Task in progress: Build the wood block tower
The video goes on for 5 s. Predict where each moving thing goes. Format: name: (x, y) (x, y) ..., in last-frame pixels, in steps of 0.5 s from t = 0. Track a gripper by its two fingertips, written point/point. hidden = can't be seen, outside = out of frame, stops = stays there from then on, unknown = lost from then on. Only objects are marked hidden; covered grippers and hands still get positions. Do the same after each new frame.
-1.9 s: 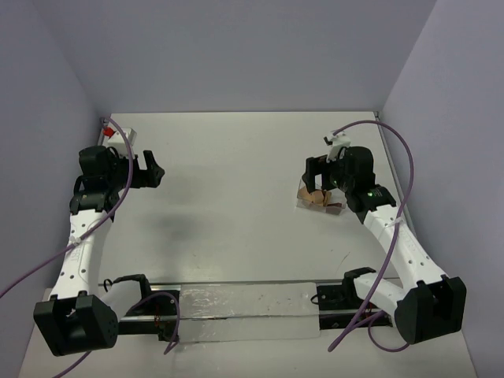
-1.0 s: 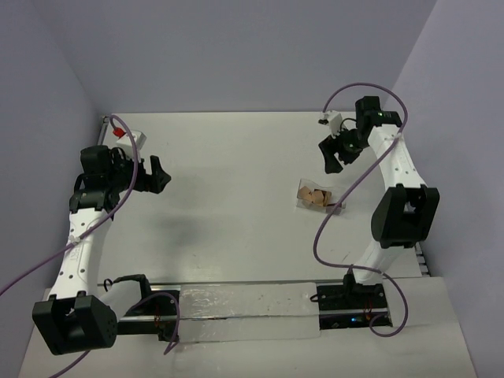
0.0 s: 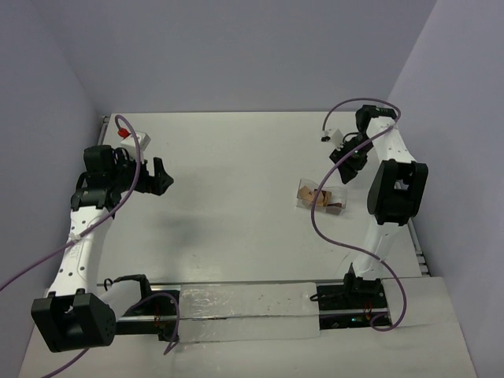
clear plastic box: (321, 197) (321, 197) (322, 195) (322, 177) (274, 162) (259, 157) (256, 172) (249, 181) (247, 181) (246, 182) (255, 176)
dark brown flat block: (334, 206) (334, 206) (335, 203) (328, 178) (280, 162) hidden hidden hidden hidden hidden hidden
light wood cube: (305, 192) (305, 192) (305, 191) (308, 168) (262, 154) hidden (244, 169) (239, 181) (236, 181) (235, 181) hidden
light wood cube: (310, 198) (310, 198) (310, 196) (310, 175) (264, 162) hidden (251, 173) (247, 183) (244, 183) (242, 182) (244, 177)
light wood cube: (318, 197) (318, 197) (319, 196) (318, 174) (275, 170) hidden hidden hidden hidden hidden hidden
tan flat wood block: (327, 199) (327, 199) (328, 198) (321, 183) (287, 178) hidden hidden (265, 195) (263, 195) (264, 192) hidden
robot's left gripper: (150, 172)/(173, 179) (150, 172)/(173, 179) (150, 173)/(173, 180) (149, 172)/(172, 179) (143, 169)/(168, 173) (138, 164)/(162, 163) (134, 163)/(159, 162) stops
robot's right gripper: (343, 183)/(348, 176) (336, 192)/(340, 186) (334, 194)/(336, 191) (337, 182)/(337, 182) (291, 168)/(291, 168) (284, 162)/(284, 162) (272, 172)/(272, 172) (264, 179)/(264, 179) (260, 178)/(260, 178) (258, 175)/(258, 175) (264, 168)/(264, 168)

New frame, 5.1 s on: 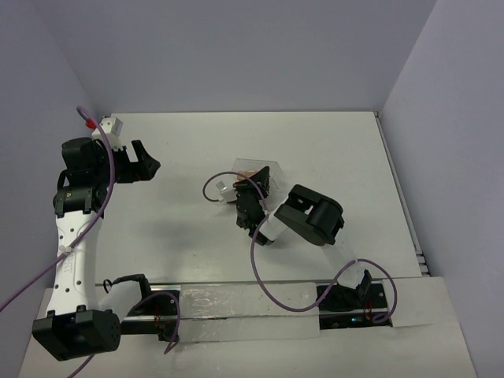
clear plastic box: (257, 176) (255, 176) (257, 167) (253, 166) (252, 167) (279, 160) (316, 150) (353, 141) (359, 141) stops
light wood cube: (244, 176) hidden hidden hidden (242, 198) stops
robot's left gripper: (133, 164)/(159, 163) (133, 164)/(158, 163) (133, 164)/(158, 163) (133, 164)/(158, 163) (134, 164)/(159, 163) (138, 164)/(163, 165) (142, 165)/(166, 167) (143, 166)/(166, 168) stops
robot's right gripper: (266, 167)/(266, 167) (264, 164)/(264, 164) (267, 160)/(267, 160) (281, 153)/(281, 153) (276, 156)/(276, 156) (322, 168)/(322, 168) (369, 144)/(369, 144) (364, 150)/(364, 150) (367, 153)/(367, 153) (360, 158)/(371, 157) (356, 154)/(376, 152)

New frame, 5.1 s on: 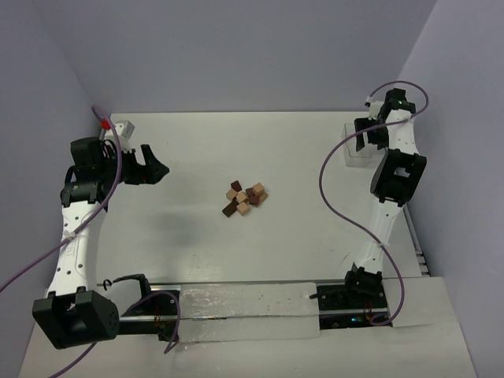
robot's right gripper: (357, 151)/(377, 149) (348, 124)/(371, 118) (270, 177)/(288, 164) (255, 190)/(269, 179) (243, 202)/(256, 190) (238, 204)/(249, 194) (235, 202)/(246, 192) (237, 203)/(245, 197) (238, 210)/(244, 205) (238, 216)/(248, 208) (240, 215)/(248, 209)

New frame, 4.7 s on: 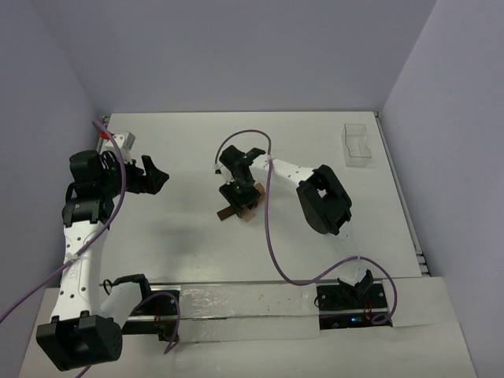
dark brown flat block: (226, 213) (226, 213) (226, 213) (226, 213) (226, 213) (226, 213) (225, 213) (216, 221) (212, 224) stops
light wood cube: (247, 214) (248, 214) (248, 211) (265, 182) (277, 170) (270, 187) (250, 200) (240, 207) (250, 197) (251, 185) (235, 195)
light wood cube: (242, 207) (243, 207) hidden hidden hidden hidden hidden hidden (254, 183) (249, 177) hidden
light wood cube: (258, 189) (258, 189) (258, 189) (258, 189) (258, 189) (255, 191) (238, 203) (227, 212) (222, 216) stops
light wood cube: hidden hidden (232, 195) (232, 195) (232, 195) (232, 195) (227, 196) (225, 196) (224, 196) (224, 196) (218, 200)
dark red wood block: hidden hidden hidden hidden (236, 187) (236, 187) hidden hidden (236, 187) (236, 187) (221, 191)
reddish brown wood block: (254, 200) (254, 200) (254, 200) (254, 200) (254, 200) (251, 203) (237, 214) (227, 224) (224, 228) stops
reddish brown wood block: hidden hidden hidden hidden (250, 192) (249, 193) (235, 201) (224, 209) (219, 212) stops
tan flat wood block: (260, 198) (260, 198) (260, 198) (260, 198) (260, 198) (257, 201) (243, 212) (233, 222) (228, 226) stops
robot's right gripper: (239, 216)/(248, 209) (241, 215)/(247, 210) (241, 215)/(247, 210) (250, 164)/(257, 160) (270, 168)/(277, 164) (264, 188)/(270, 183) (244, 199)/(250, 195) (226, 210)/(233, 206) (246, 188)/(254, 186) (247, 184)/(255, 183) (230, 190)/(238, 189)

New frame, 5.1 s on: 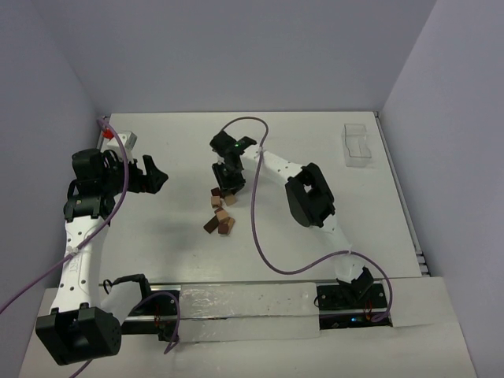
light wood cube: (230, 199) (237, 200) (245, 191) (246, 195) stops
light wood cube: hidden (235, 192) (243, 183) (245, 187) stops
robot's left gripper: (143, 171)/(167, 175) (143, 170)/(167, 174) (144, 170)/(167, 174) (144, 171)/(167, 174) (144, 172)/(167, 175) (144, 172)/(167, 175) (151, 172)/(172, 180) (191, 201)/(192, 224) (206, 209)/(208, 224) (205, 219)/(212, 232) (208, 221)/(217, 231)
robot's right gripper: (223, 197)/(231, 195) (230, 197)/(238, 195) (239, 187)/(248, 186) (241, 191)/(249, 191) (240, 192)/(248, 192) (230, 194)/(254, 194) (227, 174)/(251, 169) (261, 151)/(283, 142) (274, 162)/(296, 154) (274, 164)/(296, 157) (274, 166)/(296, 159)

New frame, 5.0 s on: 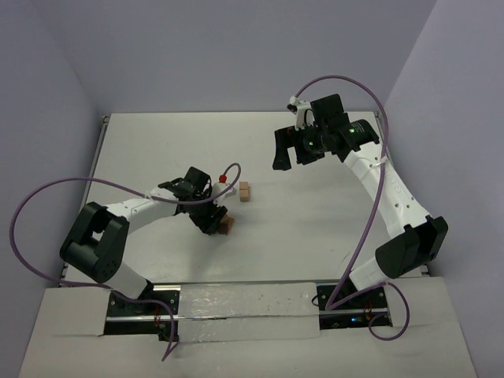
dark brown flat block: (211, 226) (210, 226) (194, 205) (218, 180) (238, 185) (243, 186) stops
robot's left gripper: (208, 221)/(216, 231) (209, 223)/(213, 229) (196, 202)/(203, 207) (215, 178)/(222, 179) (234, 184)/(242, 184) (240, 185)/(247, 185) stops
robot's right gripper: (274, 166)/(296, 159) (274, 166)/(297, 159) (274, 166)/(297, 159) (275, 164)/(298, 158) (284, 158)/(309, 154) stops

